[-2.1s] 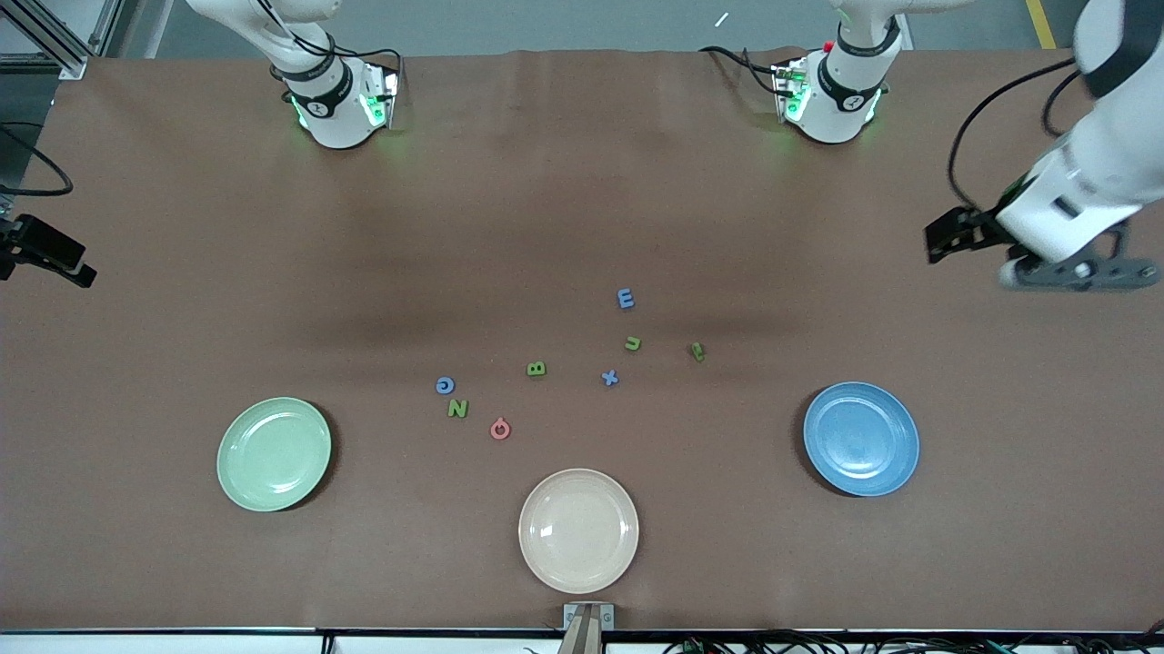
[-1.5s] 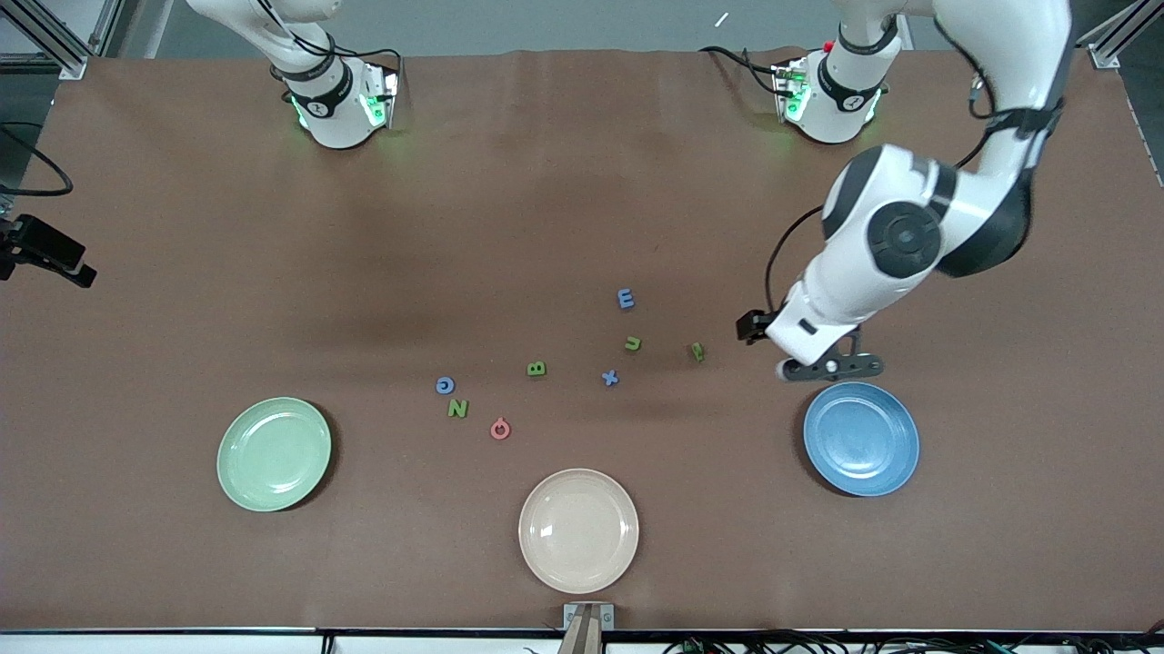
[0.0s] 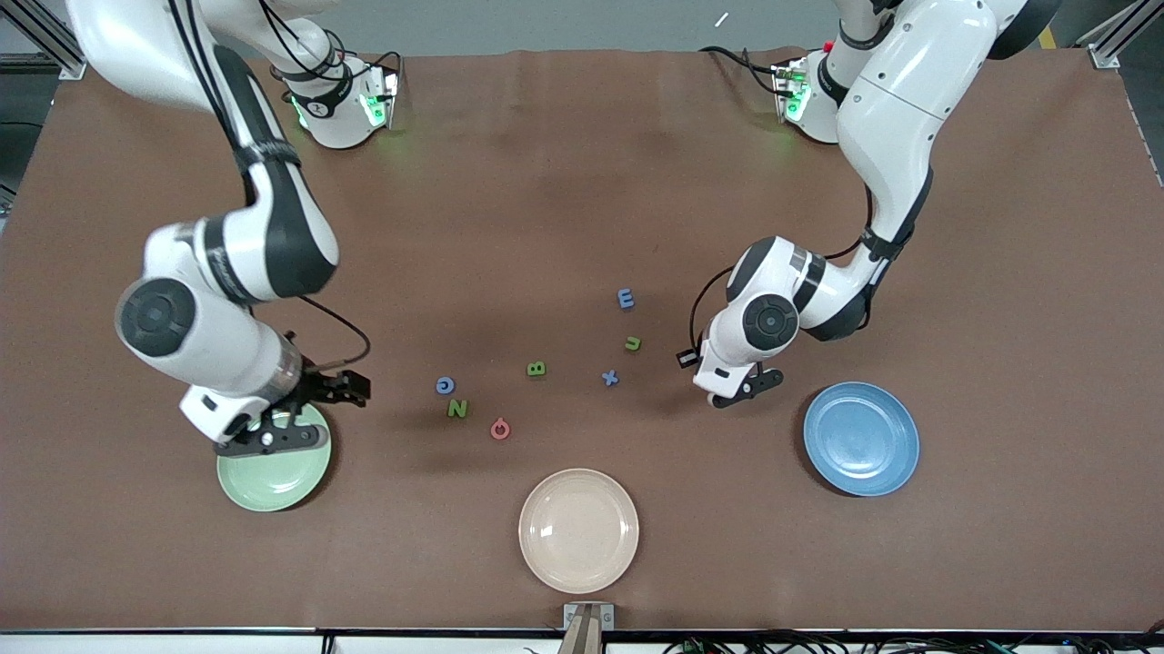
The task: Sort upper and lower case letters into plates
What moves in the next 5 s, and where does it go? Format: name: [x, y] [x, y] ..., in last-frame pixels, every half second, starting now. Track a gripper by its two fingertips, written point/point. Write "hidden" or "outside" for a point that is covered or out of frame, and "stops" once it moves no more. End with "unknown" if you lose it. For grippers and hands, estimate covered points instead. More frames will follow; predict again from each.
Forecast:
green letter N: [458, 409] [458, 409] hidden hidden hidden hidden hidden hidden hidden hidden [258, 447]
robot's left gripper: [701, 354]/[706, 352] [800, 403]/[805, 401] [873, 424]/[888, 414] [764, 415]/[805, 389] [654, 373]/[685, 346] [638, 370]/[655, 341] [623, 362]/[637, 334] [628, 355]/[637, 338] [684, 382]/[690, 370] [827, 428]/[835, 417] [820, 424]/[841, 398]
robot's right gripper: [307, 410]/[365, 403] [393, 419]/[443, 420] [438, 409]/[485, 413] [445, 406]/[490, 408] [459, 409]/[478, 410] [440, 418]/[457, 419] [321, 440]/[339, 439] [234, 442]/[251, 437] [246, 451]/[286, 439] [329, 431]/[375, 427] [395, 397]/[437, 403]

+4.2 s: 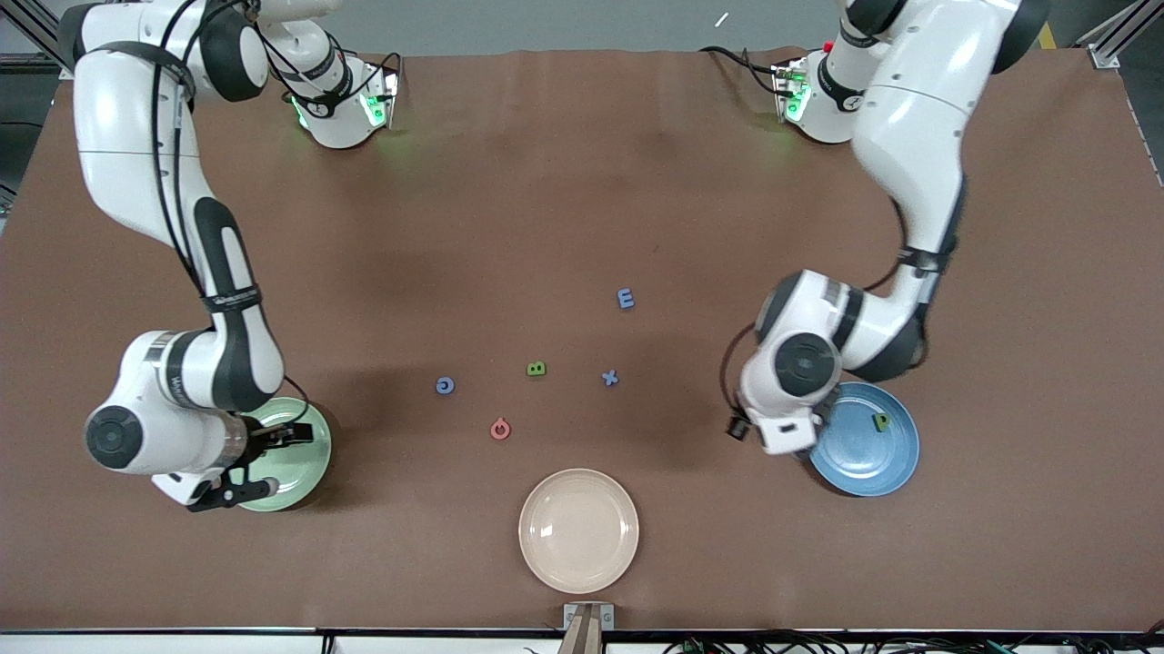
blue letter G: [444, 385] [444, 385] [444, 385] hidden hidden hidden [331, 447] [292, 455] hidden [300, 461] [300, 461]
blue letter x: [609, 378] [609, 378] [609, 378] [609, 378] hidden hidden hidden hidden hidden hidden [871, 416]
robot's left gripper: [735, 410]/[742, 398] [849, 425]/[859, 412] [770, 418]/[798, 383] [630, 386]/[665, 361] [604, 381]/[629, 368] [604, 379]/[625, 368] [608, 376]/[623, 368] [624, 376]/[636, 369] [791, 408]/[802, 397] [874, 420]/[887, 409] [822, 411]/[862, 381]
robot's right gripper: [262, 449]/[307, 438] [358, 418]/[403, 419] [417, 386]/[459, 392] [429, 382]/[470, 387] [432, 378]/[457, 380] [422, 385]/[438, 387] [334, 435]/[352, 435] [276, 447]/[294, 444] [286, 463]/[326, 455] [390, 437]/[430, 441] [467, 427]/[505, 436]

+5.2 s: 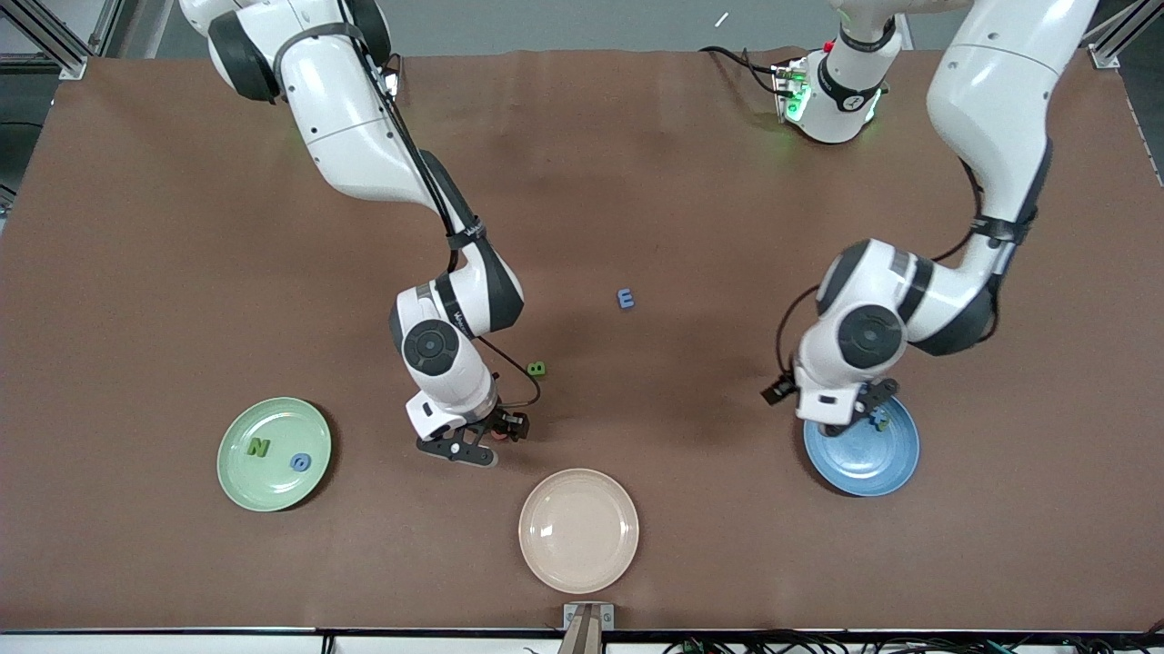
red letter Q: [500, 429] [500, 429] hidden hidden hidden hidden hidden [284, 436] stops
blue letter m: [626, 298] [626, 298] hidden hidden hidden hidden hidden [866, 431] stops
robot's left gripper: [781, 391]/[821, 361] [654, 330]/[689, 305] [614, 307]/[643, 290] [616, 303]/[640, 291] [629, 307]/[640, 301] [746, 383]/[758, 375] [857, 420]/[870, 412] [867, 444]/[896, 426] [909, 455]/[961, 425] [1036, 398]/[1103, 368] [1048, 303]/[1126, 281]
robot's right gripper: [479, 429]/[516, 437] [496, 428]/[521, 432] [497, 430]/[514, 433] [411, 439]/[430, 440] [302, 460]/[322, 455] [268, 440]/[287, 431] [305, 446]/[341, 433] [431, 408]/[470, 406] [469, 392]/[508, 393] [524, 355]/[565, 353] [521, 355]/[561, 353]

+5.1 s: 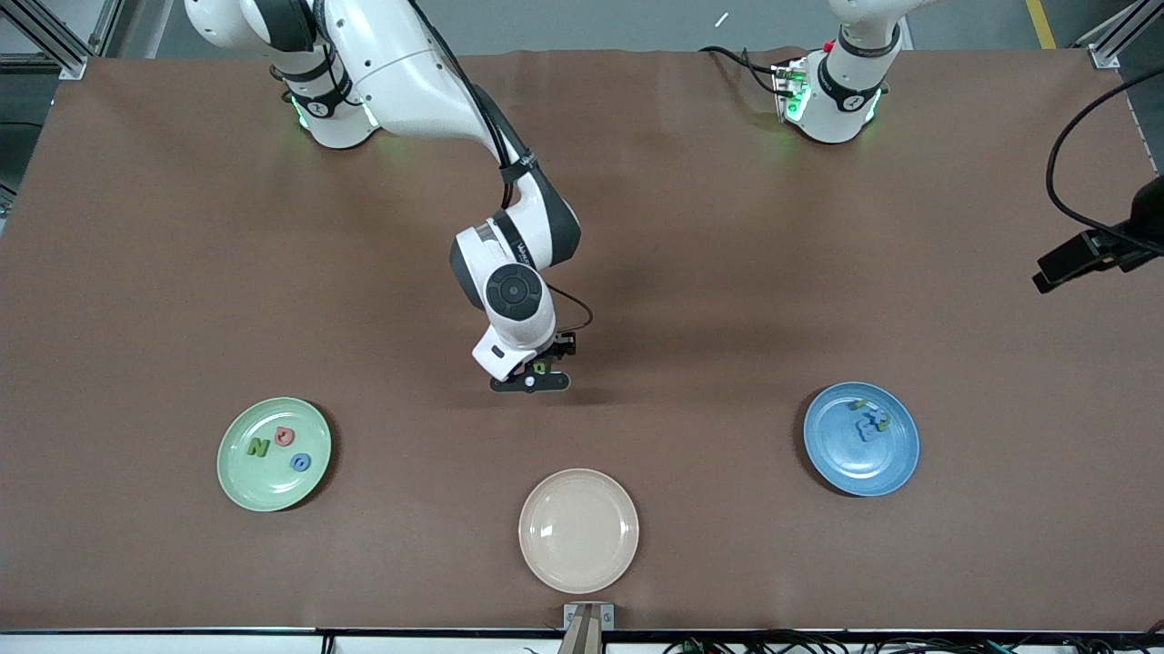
green letter B: [535, 369] [535, 369] [535, 369] [535, 369] hidden hidden hidden [258, 467] stops
robot's left gripper: [1040, 291]/[1117, 270] [1018, 266]/[1092, 252] [993, 265]/[1068, 254] [979, 263]/[1054, 254] stops
robot's right gripper: [519, 355]/[559, 353] [522, 365]/[562, 363] [522, 371]/[555, 369] [532, 371]/[549, 370] [435, 422]/[454, 420] [299, 464]/[318, 459] [250, 466]/[277, 457] [179, 477]/[240, 460] [111, 401]/[180, 396] [61, 303]/[135, 301] [51, 241]/[130, 241]

